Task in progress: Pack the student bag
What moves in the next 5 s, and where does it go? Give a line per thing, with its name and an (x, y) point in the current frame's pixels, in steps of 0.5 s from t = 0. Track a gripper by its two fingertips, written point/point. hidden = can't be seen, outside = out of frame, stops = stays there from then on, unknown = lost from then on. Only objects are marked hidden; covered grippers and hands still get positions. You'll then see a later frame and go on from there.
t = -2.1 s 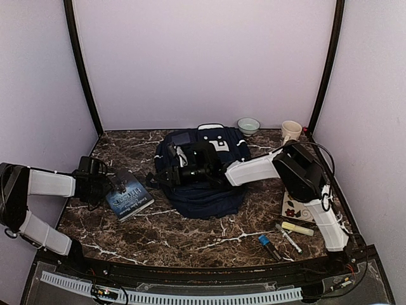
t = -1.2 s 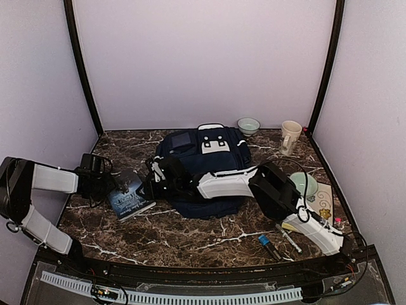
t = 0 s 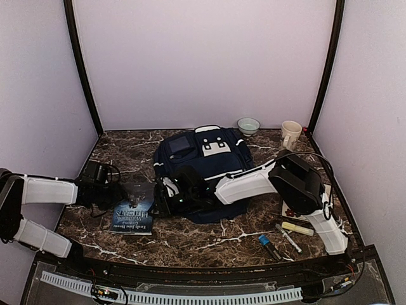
blue Wuthering Heights book: (134, 208) (131, 209) (130, 215) (131, 217) stops
robot's right gripper: (150, 213)/(161, 212) (141, 214)/(151, 215) (141, 222)/(149, 225) (139, 220)/(145, 221) (136, 219)/(142, 219) (139, 217)/(147, 218) (153, 221)/(164, 221) (143, 212)/(155, 215) (144, 207)/(152, 213) (141, 212)/(147, 216) (142, 216)/(146, 218)

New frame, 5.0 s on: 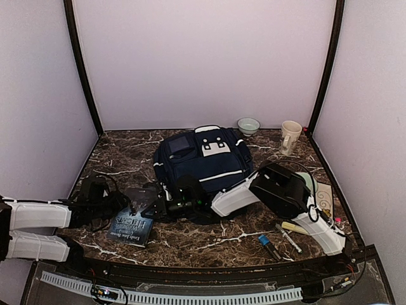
blue Wuthering Heights book: (134, 217) (139, 218) (144, 218) (161, 220) (181, 223) (190, 228) (194, 232) (195, 233) (197, 230) (199, 226) (200, 213)
robot's left gripper: (120, 206)/(129, 199) (112, 205)/(125, 197) (105, 197)/(122, 188) (116, 185)/(130, 181) (137, 179)/(144, 184) (166, 190)/(165, 206) (180, 199)/(176, 214) (184, 205)/(180, 218) (186, 210)/(182, 222) (188, 216)/(186, 220) (189, 208)/(189, 212)
robot's right gripper: (142, 216)/(146, 218) (143, 221)/(146, 221) (149, 222)/(153, 219) (170, 224)/(173, 219) (192, 231)/(194, 224) (203, 236)/(204, 229) (207, 239)/(208, 232) (208, 241)/(208, 234) (210, 237)/(210, 229) (214, 233)/(214, 225) (214, 213)/(222, 190)

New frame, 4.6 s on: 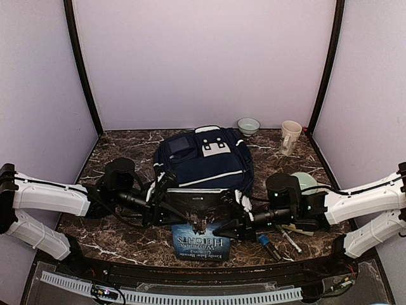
blue Wuthering Heights book: (199, 225) (200, 209) (196, 171) (193, 158) (191, 150) (194, 153) (211, 165) (250, 162) (266, 158) (271, 157) (272, 160)
robot's left gripper: (188, 216)/(186, 220) (189, 201)/(190, 204) (182, 167)/(184, 170) (173, 152)/(173, 154) (173, 149)/(172, 150) (172, 151)/(172, 152) (185, 164)/(187, 169) (178, 157)/(188, 168) (202, 176)/(210, 188) (223, 187)/(229, 197) (231, 193)/(236, 202)
robot's right gripper: (214, 232)/(214, 224) (220, 205)/(230, 185) (233, 192)/(238, 177) (228, 184)/(227, 174) (221, 175)/(217, 171) (219, 172)/(218, 170) (236, 182)/(237, 179) (266, 175)/(269, 174) (276, 175)/(279, 174) (281, 175)/(285, 174) (281, 177)/(285, 177)

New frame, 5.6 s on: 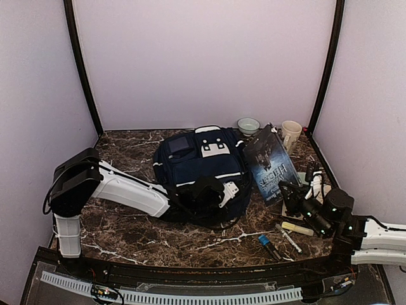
blue Wuthering Heights book: (272, 165) (273, 163) (273, 171) (272, 181) (258, 195) (249, 199) (240, 197) (224, 189) (217, 182) (211, 173) (203, 167)
navy backpack with white trim: (204, 173) (204, 173) (202, 170) (200, 166) (199, 165) (199, 165) (199, 165) (199, 168) (199, 172) stops
robot's left gripper: (229, 203)/(229, 204) (226, 196)/(227, 196) (221, 163)/(222, 163) (215, 146)/(215, 146) (216, 144)/(216, 144) (218, 146)/(218, 146) (219, 145)/(219, 146) (217, 144)/(217, 144) (214, 144)/(214, 144) (211, 145)/(211, 145) (211, 148)/(211, 148)
robot's right gripper: (281, 182)/(284, 181) (282, 180)/(286, 179) (288, 181)/(291, 181) (283, 193)/(286, 194) (272, 205)/(274, 205) (264, 208)/(266, 209) (255, 206)/(257, 207) (239, 195)/(240, 197) (229, 189)/(231, 191) (222, 179)/(224, 181) (214, 171)/(216, 174)

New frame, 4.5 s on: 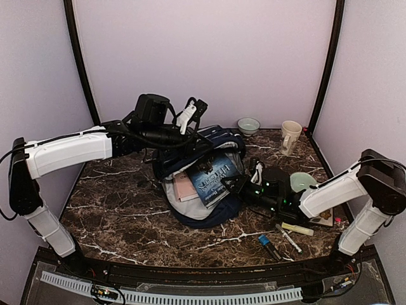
blue Wuthering Heights book: (211, 173) (204, 168) (197, 163) (198, 174) (197, 180) (197, 180) (197, 182) (195, 185) (194, 186) hidden hidden
navy backpack with white trim: (199, 172) (199, 172) (199, 171) (199, 172) (199, 174) (199, 175) (199, 176) (198, 177) (196, 178) (195, 178) (192, 179)
robot's left gripper: (211, 144)/(212, 145) (211, 147)/(211, 148) (208, 147)/(209, 147) (208, 146)/(208, 146) (205, 144)/(205, 145) (201, 150)/(202, 150) (198, 170)/(198, 170) (193, 189)/(194, 189) (189, 196)/(189, 197) (186, 200)/(186, 201) (176, 199)/(177, 199)
robot's right gripper: (223, 180)/(225, 182) (215, 172)/(217, 175) (208, 169)/(210, 172) (208, 183)/(214, 186) (220, 181)/(233, 182) (240, 185)/(256, 185) (237, 172)/(257, 172) (225, 177)/(246, 176) (226, 176)/(245, 174) (222, 187)/(238, 185) (206, 197)/(217, 197)

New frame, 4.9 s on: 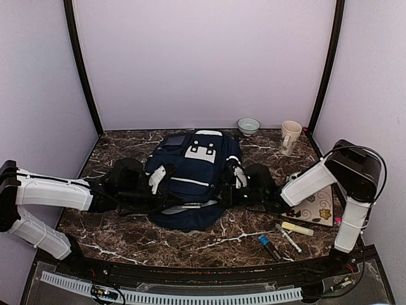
robot's left gripper: (179, 199)/(180, 200) (171, 198)/(171, 198) (169, 197)/(169, 197) (185, 197)/(185, 197) (206, 202)/(206, 202) (208, 193)/(216, 203) (157, 168)/(176, 175) (136, 164)/(153, 165) (145, 167)/(160, 166) (156, 165)/(166, 163) (165, 163)/(165, 163)
robot's right gripper: (211, 196)/(222, 195) (208, 199)/(222, 194) (220, 202)/(234, 193) (223, 194)/(235, 188) (249, 189)/(263, 187) (255, 187)/(267, 185) (228, 208)/(238, 200) (209, 226)/(219, 216) (202, 236)/(210, 227) (199, 233)/(208, 226) (206, 221)/(215, 216)

